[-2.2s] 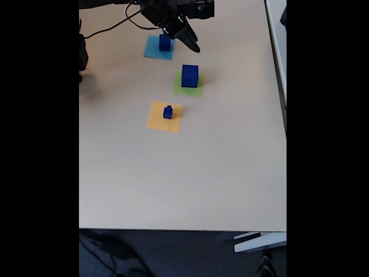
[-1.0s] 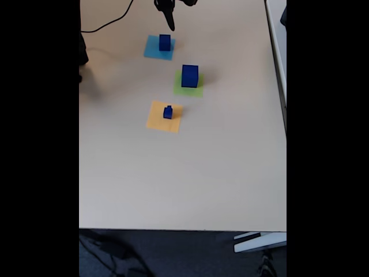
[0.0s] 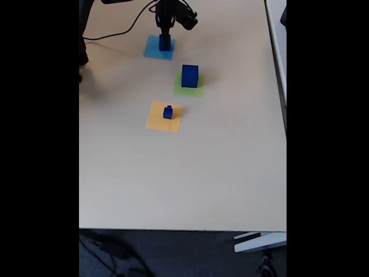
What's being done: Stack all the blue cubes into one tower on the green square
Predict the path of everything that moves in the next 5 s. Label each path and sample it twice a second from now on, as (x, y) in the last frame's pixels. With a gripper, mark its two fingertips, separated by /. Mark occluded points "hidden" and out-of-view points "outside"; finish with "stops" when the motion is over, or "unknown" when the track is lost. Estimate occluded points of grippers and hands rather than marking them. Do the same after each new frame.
medium blue cube: (165, 43) (165, 43) (165, 41) (167, 42) (167, 39) (169, 36) (183, 46) (185, 55) (188, 60) (190, 63) (190, 64)
gripper: (168, 33)/(166, 50) (167, 35)/(166, 49) (165, 38)/(165, 46) (167, 40)/(166, 46) (168, 40)/(168, 47) (169, 31)/(168, 38) (183, 42)/(184, 49) (185, 52)/(185, 60) (190, 58)/(189, 65) (191, 60)/(190, 67) (191, 61)/(190, 69)

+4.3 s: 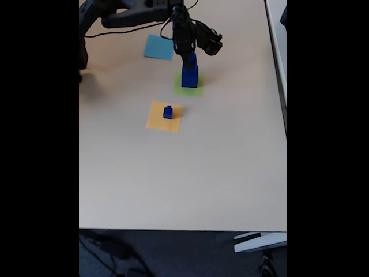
gripper: (190, 59)/(190, 67) (191, 60)/(190, 68) (191, 62)/(190, 69) (190, 64)/(190, 71) (188, 64)/(188, 72) (189, 64)/(189, 71) (191, 64)/(192, 72) (190, 65)/(191, 75) (190, 65)/(192, 79) (215, 38)/(221, 50) (210, 19)/(215, 26)

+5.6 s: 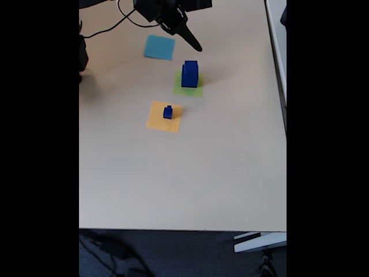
gripper: (196, 42)/(202, 50) (190, 61)/(195, 75) (174, 77)/(177, 92) (170, 88)/(171, 102) (171, 95)/(173, 108) (172, 100)/(173, 113) (170, 104)/(170, 115) (170, 104)/(171, 112) stops

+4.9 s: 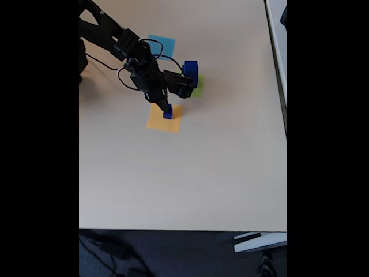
tiny blue cube: (169, 107) (169, 107) (169, 107) (169, 108) (169, 106) (172, 99) (164, 55) (157, 31) (157, 32) (157, 33) (160, 38)
gripper: (169, 106)/(169, 109) (169, 107)/(169, 110) (169, 108)/(169, 112) (171, 106)/(171, 109) (171, 106)/(171, 107) (176, 98)/(176, 99) (172, 47)/(172, 48) (158, 23)/(158, 25) (166, 24)/(165, 26) (165, 27)/(165, 28) (165, 38)/(165, 39)

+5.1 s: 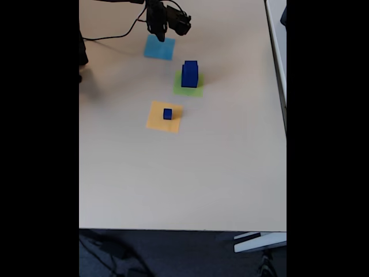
gripper: (166, 38)/(166, 39) (165, 44)/(165, 45) (165, 44)/(165, 45) (164, 44)/(163, 50) (176, 34)/(177, 45) (205, 10)/(214, 20) (191, 37)/(196, 55) (186, 67)/(187, 89) (181, 86)/(184, 109) (179, 92)/(181, 116) (178, 90)/(176, 114)

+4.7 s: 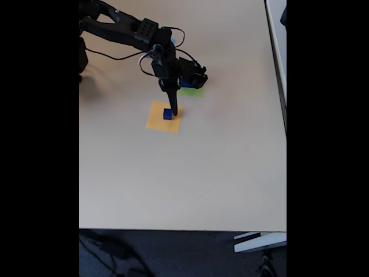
gripper: (175, 92)/(176, 116) (178, 90)/(176, 115) (172, 90)/(168, 114) (171, 92)/(167, 117) (165, 102)/(157, 126) (169, 109)/(162, 133) (169, 109)/(164, 129) (170, 109)/(166, 124) (170, 109)/(168, 119) (170, 109)/(169, 115) (172, 109)/(171, 114)

